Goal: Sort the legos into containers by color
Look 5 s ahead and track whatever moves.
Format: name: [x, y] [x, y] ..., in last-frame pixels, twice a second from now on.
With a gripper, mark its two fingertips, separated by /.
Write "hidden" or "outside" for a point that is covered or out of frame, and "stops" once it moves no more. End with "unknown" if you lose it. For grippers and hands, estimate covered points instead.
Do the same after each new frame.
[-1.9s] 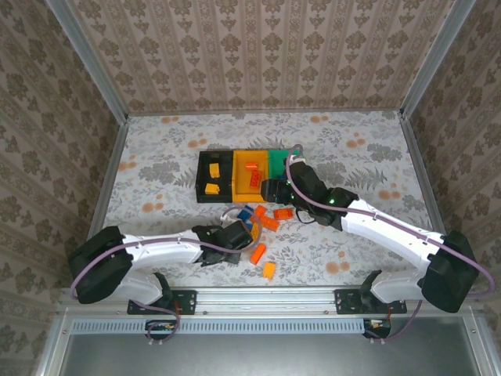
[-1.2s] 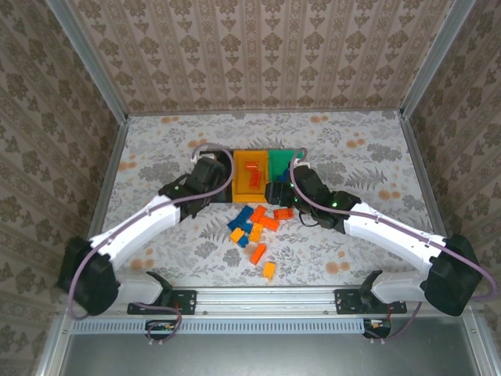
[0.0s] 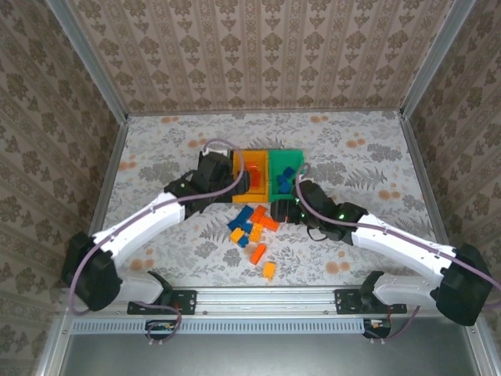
yellow curved brick: [268, 270] [268, 270] [279, 271] [271, 247] [230, 195] [214, 183] [222, 188] stops
robot's left gripper: [214, 177]/[243, 177] [205, 210]/[234, 210] [202, 214]/[230, 214] [198, 216]/[226, 216] [191, 224]/[219, 221] [190, 226]/[218, 224] [202, 229]/[228, 228] [221, 230]/[242, 233] [208, 233]/[227, 233] [219, 229]/[240, 230] [218, 231]/[231, 231]
robot's right gripper: [275, 208]/[297, 207] [258, 263]/[279, 252] [272, 266]/[285, 260] [275, 244]/[283, 241] [221, 174]/[229, 173] [201, 167]/[218, 163] [230, 175]/[251, 172] [261, 197]/[282, 194] [263, 193]/[284, 191] [265, 190]/[286, 188] [267, 188]/[289, 186]

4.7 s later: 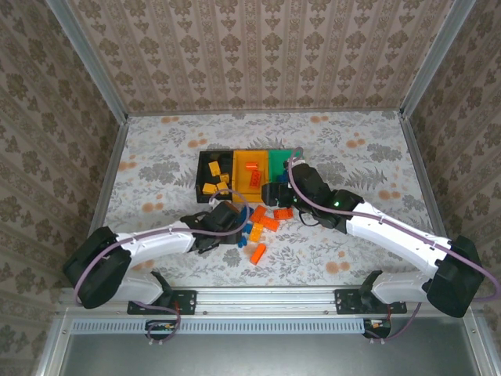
long orange brick: [258, 253] [258, 253] [258, 253] hidden hidden hidden hidden hidden hidden [247, 177] [247, 177]
robot's left gripper: [220, 230]/[236, 231] [212, 221]/[224, 220] [206, 171]/[218, 169] [206, 160]/[232, 157] [209, 203]/[237, 204] [200, 213]/[227, 211] [200, 215]/[227, 213] [200, 223]/[227, 221] [208, 229]/[235, 229] [218, 236]/[242, 239] [230, 238]/[250, 242]
robot's right gripper: [266, 189]/[288, 187] [268, 188]/[290, 187] [273, 191]/[294, 190] [276, 195]/[298, 195] [253, 248]/[277, 238] [255, 253]/[276, 244] [274, 249]/[282, 246] [267, 209]/[274, 207] [248, 175]/[256, 174] [247, 176]/[269, 174] [262, 185]/[285, 184]

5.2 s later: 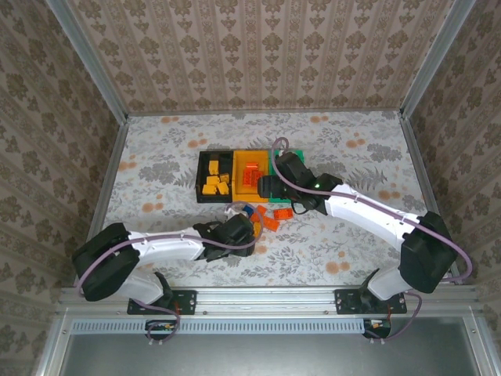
small blue square brick: hidden hidden hidden hidden [247, 227] [247, 227] hidden hidden hidden hidden [263, 229]
robot's left gripper: [232, 239]/[249, 243] [236, 238]/[245, 240] [265, 199]/[274, 202] [287, 169]/[296, 171] [282, 167]/[303, 173] [243, 187]/[270, 193] [201, 218]/[228, 218] [196, 219]/[223, 219] stops
robot's right gripper: [263, 185]/[287, 183] [266, 184]/[290, 183] [294, 196]/[319, 198] [304, 203]/[329, 207] [303, 204]/[328, 208] [276, 222]/[300, 219] [247, 234]/[271, 229] [248, 231]/[271, 228] [265, 231]/[285, 230] [265, 233]/[281, 232] [280, 237]/[289, 237]

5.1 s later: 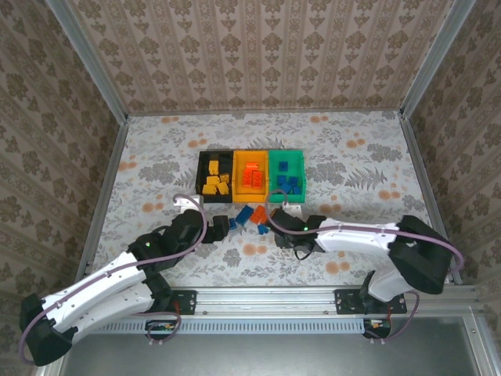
small blue square brick: [263, 229] [263, 229] [263, 229] [263, 229] [263, 229] hidden hidden hidden hidden hidden [277, 186]
robot's left gripper: [195, 219]/[222, 218] [192, 225]/[219, 222] [190, 227]/[218, 224] [191, 227]/[218, 224] [200, 225]/[227, 223] [196, 223]/[223, 220] [195, 224]/[222, 220] [195, 224]/[222, 221] [198, 226]/[224, 223] [200, 227]/[228, 225] [216, 218]/[238, 220]
robot's right gripper: [281, 235]/[290, 234] [232, 190]/[240, 189] [209, 172]/[222, 170] [217, 170]/[239, 169] [257, 207]/[277, 205] [258, 229]/[273, 224] [256, 227]/[269, 222] [260, 226]/[268, 223] [281, 186]/[289, 185] [275, 169]/[294, 168] [279, 182]/[301, 181]

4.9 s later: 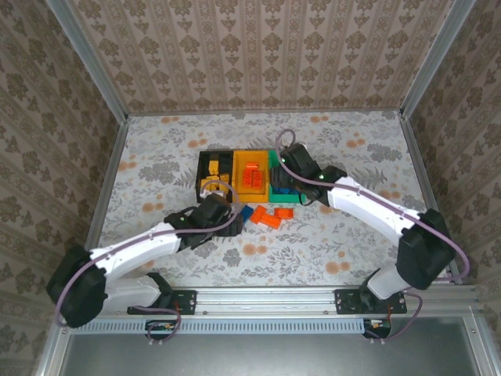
robot's left gripper: [210, 220]/[236, 221] [219, 219]/[238, 221] [208, 226]/[223, 226] [209, 227]/[225, 228] [216, 226]/[225, 227] [267, 186]/[276, 187] [278, 171]/[294, 175] [257, 192]/[277, 198] [234, 218]/[252, 224] [233, 219]/[249, 224] [239, 217]/[249, 221]
robot's right gripper: [276, 174]/[299, 173] [286, 189]/[308, 190] [285, 188]/[307, 188] [286, 186]/[309, 187] [288, 188]/[311, 188] [305, 195]/[328, 198] [310, 196]/[333, 200] stops

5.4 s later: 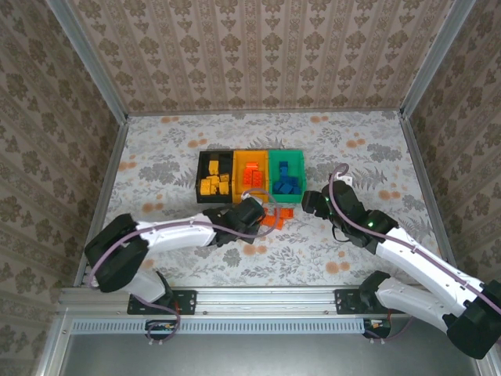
robot's left gripper: [245, 222]/[253, 226] [274, 180]/[282, 183] [283, 167]/[296, 171] [256, 172]/[282, 177] [217, 216]/[244, 220] [209, 221]/[236, 223] [208, 222]/[235, 224] [205, 224]/[232, 225] [204, 224]/[231, 225] [202, 224]/[229, 225] [200, 227]/[227, 227]
robot's right gripper: [309, 196]/[332, 200] [313, 196]/[336, 200] [313, 197]/[337, 202] [300, 204]/[324, 207] [279, 209]/[304, 210] [288, 210]/[311, 214] [303, 209]/[329, 215] [297, 214]/[320, 218] [298, 214]/[315, 217] [271, 197]/[289, 196] [239, 177]/[256, 175]

